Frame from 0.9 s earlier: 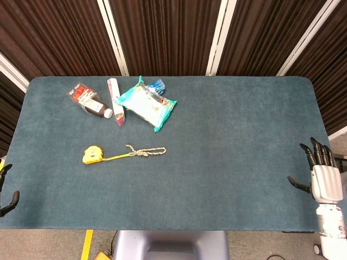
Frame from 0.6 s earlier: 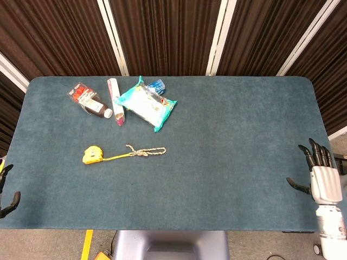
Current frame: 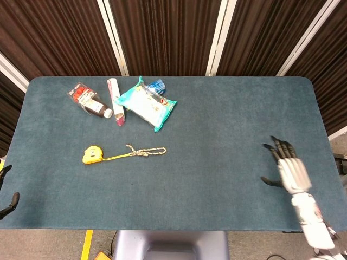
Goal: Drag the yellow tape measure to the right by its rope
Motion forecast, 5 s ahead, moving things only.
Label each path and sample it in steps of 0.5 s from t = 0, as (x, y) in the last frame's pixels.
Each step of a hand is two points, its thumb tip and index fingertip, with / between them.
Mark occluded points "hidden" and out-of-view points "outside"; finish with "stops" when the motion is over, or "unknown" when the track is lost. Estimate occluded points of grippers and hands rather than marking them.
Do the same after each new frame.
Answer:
yellow tape measure: (93, 155) (93, 155) (93, 155) (93, 155) (93, 155) (93, 155) (94, 155) (101, 155) (124, 155) (159, 155) (191, 154)
knotted beige rope: (146, 152) (146, 152) (146, 152) (146, 152) (146, 152) (146, 152) (147, 151) (155, 148) (179, 146) (215, 146) (247, 140)
left robot hand: (17, 193)/(11, 166) (5, 194)/(2, 168) outside outside outside outside outside outside (0, 196)/(0, 170) (2, 196)/(0, 170) (4, 196)/(0, 169)
right robot hand: (261, 178)/(264, 145) (182, 166)/(176, 143) (164, 158)/(158, 142) (162, 160)/(157, 147) (161, 157)/(158, 149) (160, 155)/(158, 151) (164, 152)/(162, 148) (175, 147)/(173, 143) (200, 145)/(198, 141) (236, 145)/(234, 141) (268, 137)/(268, 133)

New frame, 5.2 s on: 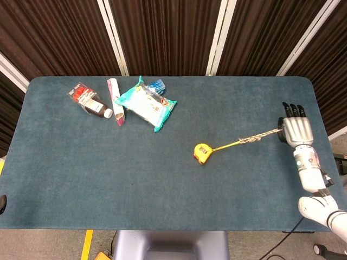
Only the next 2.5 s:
yellow tape measure: (203, 153) (217, 152) stops
knotted beige rope: (259, 136) (272, 139) (267, 150) (271, 152) stops
right robot hand: (279, 132)/(280, 128) (291, 135)/(292, 127) (267, 143)/(266, 116) (220, 153)/(215, 116) (222, 179)/(217, 143) (284, 182)/(290, 145)

